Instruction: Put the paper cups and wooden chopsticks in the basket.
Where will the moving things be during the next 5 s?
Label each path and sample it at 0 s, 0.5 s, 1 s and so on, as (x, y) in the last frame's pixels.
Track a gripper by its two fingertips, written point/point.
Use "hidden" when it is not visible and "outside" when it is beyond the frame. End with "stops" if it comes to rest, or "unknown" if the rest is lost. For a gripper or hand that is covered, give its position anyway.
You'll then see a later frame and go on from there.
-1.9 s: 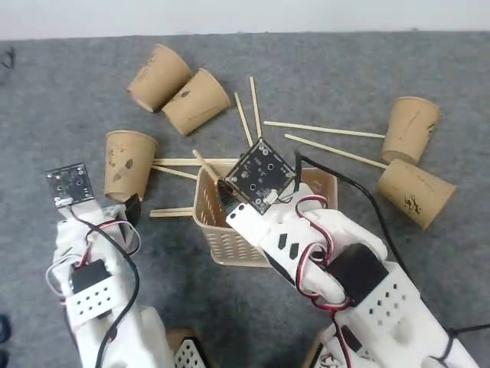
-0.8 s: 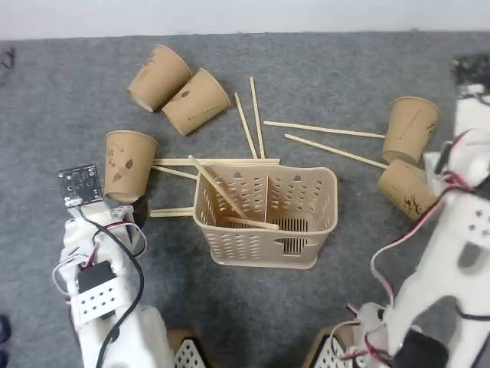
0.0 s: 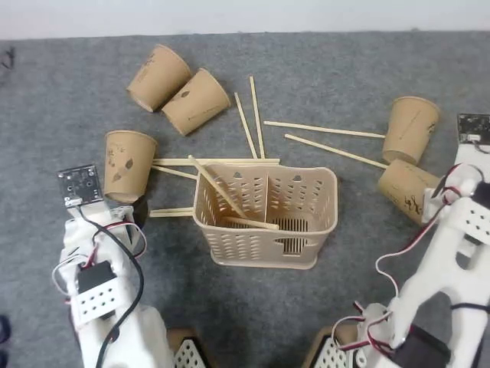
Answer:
brown paper cup: (416, 192) (415, 192) (415, 189) (427, 178) (455, 159) hidden hidden (335, 134) (332, 188) (332, 179) (311, 193)
brown paper cup: (410, 130) (410, 130) (410, 130) (421, 128) (448, 123) stops
right gripper: (444, 201)/(473, 205) (436, 201)/(464, 206) (426, 199)/(444, 201) (434, 191)/(442, 190) (456, 175)/(464, 173) (472, 147)/(479, 146) (413, 158)/(420, 153) (354, 169)/(360, 161) (360, 218)/(366, 209) (357, 216)/(364, 203) (337, 216)/(355, 184)

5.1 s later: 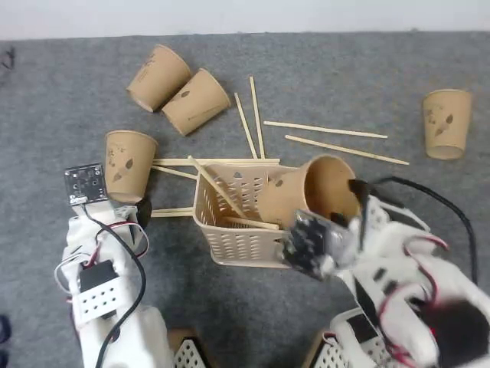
brown paper cup: (309, 195) (303, 198) (299, 199) stops
brown paper cup: (446, 123) (446, 123) (446, 123) (446, 123) (446, 123) (432, 122) (413, 125) (414, 123) (423, 136) (427, 149) (431, 162)
right gripper: (332, 215)/(351, 182) (309, 197)/(330, 161) (354, 149)/(384, 125) outside (472, 107)/(488, 108) (437, 103)/(460, 104) (406, 92)/(433, 92) (418, 88)/(444, 89) (413, 109)/(436, 104) (429, 116)/(452, 111) (445, 124)/(468, 117)

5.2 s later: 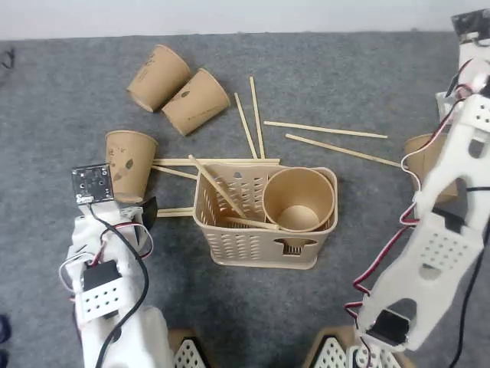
brown paper cup: (433, 167) (439, 180) (442, 195) (433, 205) (431, 206) (431, 206) (432, 206) (432, 205) hidden hidden hidden
right gripper: (452, 127)/(475, 120) (453, 147)/(474, 137) (450, 164)/(469, 152) (458, 166)/(477, 152) (463, 169)/(479, 154) (456, 174)/(468, 159) (446, 179)/(454, 165) (440, 179)/(445, 167) (438, 171)/(444, 161) (437, 163)/(442, 156) (385, 165)/(392, 158)

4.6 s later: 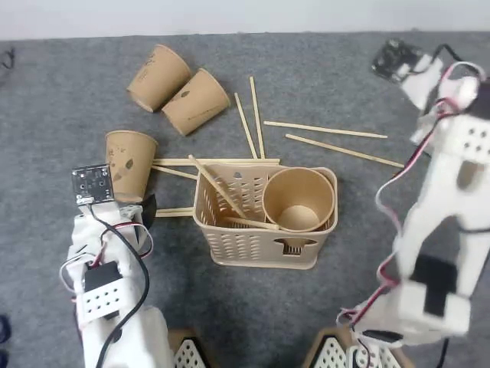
brown paper cup: hidden hidden (315, 159) (312, 168) (306, 182) (300, 196) (302, 204) (299, 199) stops
left gripper: (114, 206)/(155, 194) (114, 206)/(155, 194) (114, 206)/(155, 194) (114, 206)/(155, 194) (114, 206)/(155, 194) (114, 206)/(155, 194) (114, 206)/(155, 194) (112, 207)/(152, 195) (105, 211)/(144, 199) (119, 215)/(160, 209) (122, 215)/(164, 209)
right gripper: (436, 161)/(442, 155) (372, 165)/(379, 158) (308, 170)/(316, 162) (287, 182)/(302, 164) (297, 199)/(321, 166) (306, 216)/(339, 167) (316, 205)/(355, 160) (325, 191)/(374, 150) (381, 176)/(443, 160) (407, 161)/(465, 153) (394, 139)/(425, 117)

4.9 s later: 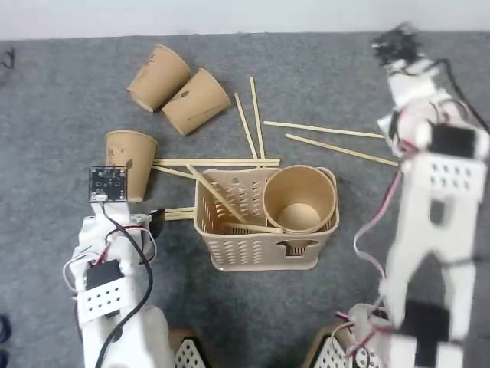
wooden chopstick: (325, 130) (325, 130) (325, 130) (325, 130) (324, 130) (334, 119) (348, 101) (375, 56) (318, 72) (205, 127) (123, 170)
wooden chopstick: (347, 152) (347, 152) (347, 152) (347, 150) (347, 146) (357, 132) (366, 120) hidden hidden hidden (160, 191)
right gripper: (398, 138)/(433, 117) (376, 145)/(396, 120) (354, 153)/(360, 124) (347, 152)/(350, 129) (346, 148)/(348, 133) (353, 133)/(355, 122) (361, 109)/(364, 104) (374, 54)/(381, 50) (322, 72)/(329, 67) (225, 139)/(233, 130) (152, 190)/(161, 179)

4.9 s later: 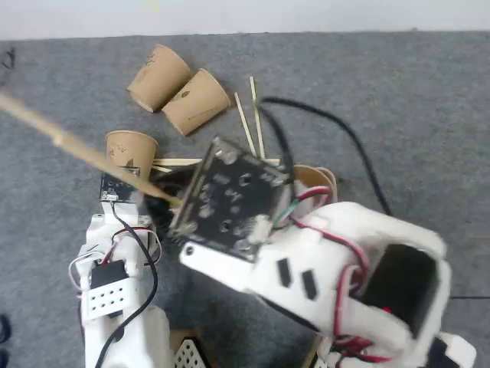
brown paper cup: (299, 202) (299, 202) (299, 202) (299, 202) (299, 202) (299, 202) (301, 205) (314, 202) (331, 198) (345, 195) (345, 195)
brown paper cup: (299, 199) (299, 199) (299, 199) (299, 199) (299, 199) (299, 199) (301, 202) (315, 200) (332, 196) (345, 192) (345, 192)
beige plastic basket: (266, 218) (266, 218) (266, 218) (266, 218) (266, 218) (266, 218) (266, 220) (279, 220) (296, 218) (309, 217) (309, 217)
wooden chopstick: hidden hidden (217, 195) (219, 195) (219, 195) (219, 195) (218, 198) (232, 199) (248, 200) (262, 201) (260, 203)
wooden chopstick: hidden hidden hidden (256, 230) (256, 230) (256, 230) (256, 233) (272, 232) (291, 231) (306, 229) (306, 229)
wooden chopstick: (115, 172) (155, 164) (196, 156) (250, 183) (262, 189) (262, 189) (261, 192) (274, 192) (290, 191) (302, 190) (302, 190)
wooden chopstick: (155, 192) (183, 184) (212, 175) (219, 190) (220, 192) (220, 192) (221, 196) (235, 198) (251, 199) (265, 199) (265, 199)
left gripper: (129, 215)/(171, 212) (129, 215)/(171, 212) (129, 215)/(171, 212) (129, 215)/(171, 212) (129, 215)/(171, 212) (129, 215)/(171, 212) (129, 215)/(171, 212) (132, 210)/(174, 207) (135, 202)/(177, 200) (133, 187)/(176, 185) (106, 140)/(158, 132)
right gripper: (147, 192)/(155, 181) (174, 182)/(183, 172) (201, 173)/(211, 164) (224, 184)/(258, 152) (298, 162)/(346, 140) (320, 171)/(364, 153) (324, 198)/(359, 178) (333, 203)/(366, 183) (343, 201)/(376, 181) (356, 196)/(392, 176) (384, 178)/(433, 161)

